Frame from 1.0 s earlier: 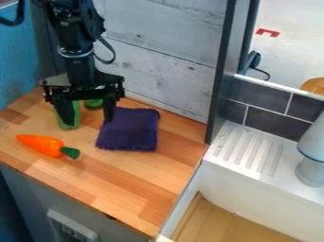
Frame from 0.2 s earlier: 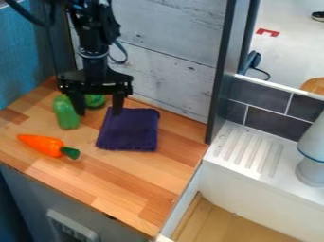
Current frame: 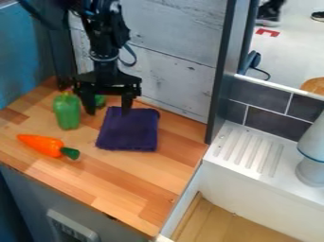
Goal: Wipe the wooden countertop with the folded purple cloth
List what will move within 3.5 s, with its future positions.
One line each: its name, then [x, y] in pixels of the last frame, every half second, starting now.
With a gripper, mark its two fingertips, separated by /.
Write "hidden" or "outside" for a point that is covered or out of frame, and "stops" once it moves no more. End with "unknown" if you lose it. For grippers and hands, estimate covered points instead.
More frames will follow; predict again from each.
folded purple cloth: [129, 129] [129, 129] [131, 128] [144, 146] [157, 171] [160, 191] [149, 198] [119, 179]
black robot gripper: [92, 115]/[126, 115] [113, 123]/[146, 123] [117, 135]/[147, 135] [130, 152]/[162, 153] [143, 177]/[177, 180] [144, 199]/[181, 204] [130, 206]/[167, 212] [100, 188]/[135, 190]

